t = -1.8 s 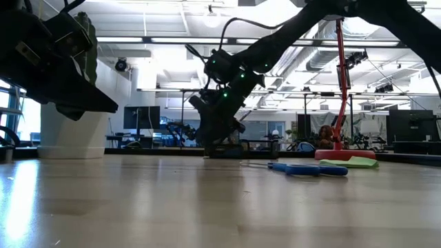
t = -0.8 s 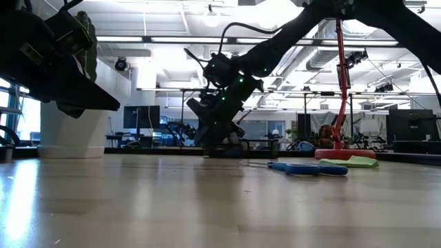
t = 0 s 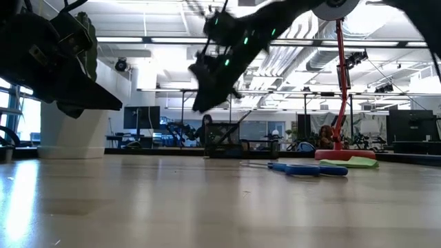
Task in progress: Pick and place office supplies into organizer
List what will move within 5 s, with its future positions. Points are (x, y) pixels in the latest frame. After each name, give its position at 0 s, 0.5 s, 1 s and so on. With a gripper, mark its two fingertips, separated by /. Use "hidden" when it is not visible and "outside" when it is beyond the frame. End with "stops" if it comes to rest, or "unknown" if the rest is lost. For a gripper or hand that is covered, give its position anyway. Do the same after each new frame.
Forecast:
robot's left gripper: (122, 106)/(122, 106) (150, 90)/(150, 90) (191, 86)/(191, 86) (199, 121)/(209, 121) (201, 137)/(210, 136) (197, 151)/(208, 150) (197, 151)/(209, 151) (199, 146)/(209, 147) (199, 150)/(209, 150) (197, 151)/(207, 151) (196, 154)/(205, 153)
robot's right gripper: (192, 113)/(197, 115) (242, 85)/(247, 89) (274, 93)/(277, 97) (271, 81)/(275, 85) (271, 82)/(274, 86) (270, 79)/(273, 83) (270, 79)/(273, 83) (270, 79)/(273, 83) (270, 79)/(273, 83) (269, 77)/(272, 81) (268, 75)/(272, 79)

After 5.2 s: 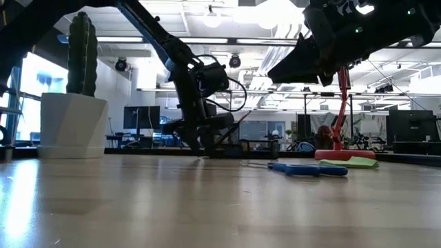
small metal binder clip: (205, 157) (204, 157) (203, 157) (195, 159) (185, 161) (178, 163) stops
robot's left gripper: (196, 152)/(205, 152) (192, 153)/(201, 153) (192, 154)/(201, 153) (179, 158)/(187, 161) (173, 155)/(178, 159) (180, 127)/(185, 130) (153, 113)/(154, 114) (137, 77)/(131, 66) (126, 28)/(114, 11) (120, 50)/(109, 36) (118, 56)/(107, 42)
robot's right gripper: (269, 76)/(272, 80) (268, 75)/(271, 79) (269, 77)/(272, 81) (271, 80)/(274, 85) (271, 81)/(274, 85) (273, 86)/(276, 90) (275, 83)/(276, 88) (236, 88)/(238, 93) (186, 104)/(189, 107) (179, 130)/(181, 131) (175, 152)/(177, 152)

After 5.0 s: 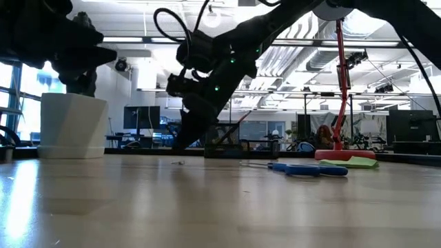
small metal binder clip: (178, 163) (178, 163) (178, 163) (179, 163) (187, 144) (204, 134) (219, 130) hidden hidden hidden hidden
robot's left gripper: (118, 56)/(107, 42) (117, 62)/(106, 49) (117, 62)/(106, 49) (117, 62)/(106, 49) (117, 63)/(106, 50) (115, 70)/(105, 57) (116, 71)/(106, 58) (115, 75)/(105, 63) (115, 80)/(106, 70) (148, 74)/(142, 71) (228, 67)/(223, 66)
robot's right gripper: (175, 152)/(177, 152) (184, 158)/(186, 158) (183, 164)/(185, 163) (185, 164)/(185, 164) (188, 147)/(189, 147) (213, 127)/(215, 126) (220, 128)/(223, 128) (240, 123)/(242, 123) (284, 113)/(285, 114) (315, 113)/(313, 114) (348, 86)/(343, 90)

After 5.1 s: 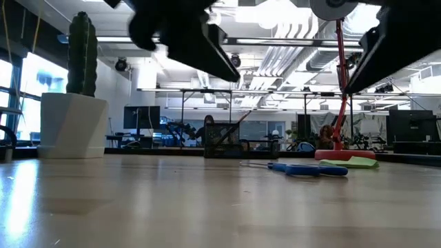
blue-handled scissors: (298, 169) (298, 169) (297, 167) (296, 163) (295, 159) (287, 113) (276, 90) (268, 81) (267, 81) (266, 80) (262, 80)
robot's left gripper: (237, 78)/(232, 78) (229, 94)/(223, 92) (201, 109)/(190, 105) (198, 116)/(188, 113) (202, 116)/(193, 114) (219, 88)/(213, 98) (230, 73)/(224, 86) (242, 90)/(238, 103) (241, 92)/(238, 104) (238, 98)/(237, 102) (237, 98)/(236, 99)
robot's right gripper: (351, 87)/(346, 90) (351, 151)/(342, 143) (345, 169)/(333, 163) (341, 182)/(334, 177) (340, 165)/(339, 164) (333, 100)/(332, 102) (320, 69)/(318, 72) (314, 58)/(312, 62) (312, 58)/(310, 61) (311, 57)/(309, 61) (302, 45)/(297, 59)

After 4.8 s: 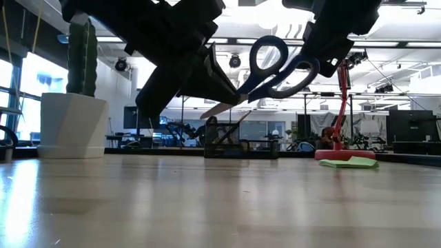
blue-handled scissors: (265, 81) (259, 79) (255, 73) (257, 51) (259, 29) (259, 27) (261, 61) (364, 147) (384, 168) stops
robot's left gripper: (238, 98)/(237, 100) (236, 100)/(236, 100) (237, 102)/(237, 102) (245, 63)/(245, 63) (258, 24)/(258, 24) (256, 31)/(256, 31) (257, 30)/(257, 30) (254, 38)/(254, 38) (245, 59)/(245, 59) (238, 69)/(238, 69) (240, 67)/(240, 67)
robot's right gripper: (308, 55)/(305, 62) (299, 41)/(292, 58) outside/(295, 14) (325, 12)/(313, 29) (290, 6)/(286, 20) (273, 8)/(267, 27) outside/(265, 14) (267, 25)/(267, 27) (372, 79)/(368, 84) outside/(437, 122) outside/(433, 147)

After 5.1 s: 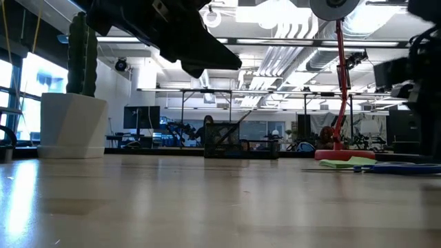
blue-handled scissors: (383, 169) (383, 169) (386, 169) (374, 117) (301, 93) (263, 95) (241, 99) (232, 90) (224, 81) (220, 76) (220, 72)
robot's left gripper: (239, 67)/(239, 67) (239, 66)/(239, 66) (239, 67)/(239, 67) (232, 68)/(232, 68) (177, 42)/(177, 42) (150, 41)/(150, 41) (154, 52)/(154, 52) (167, 60)/(167, 64) (177, 71)/(179, 88) (185, 85)/(187, 93) (187, 92)/(188, 96)
robot's right gripper: (440, 156)/(429, 152) (436, 169)/(425, 165) (438, 178)/(435, 177) (423, 122)/(421, 121) (332, 86)/(332, 86) (259, 93)/(259, 93) (248, 92)/(249, 93) (242, 78)/(242, 79) (238, 67)/(238, 68) (236, 61)/(236, 62) (237, 52)/(237, 54)

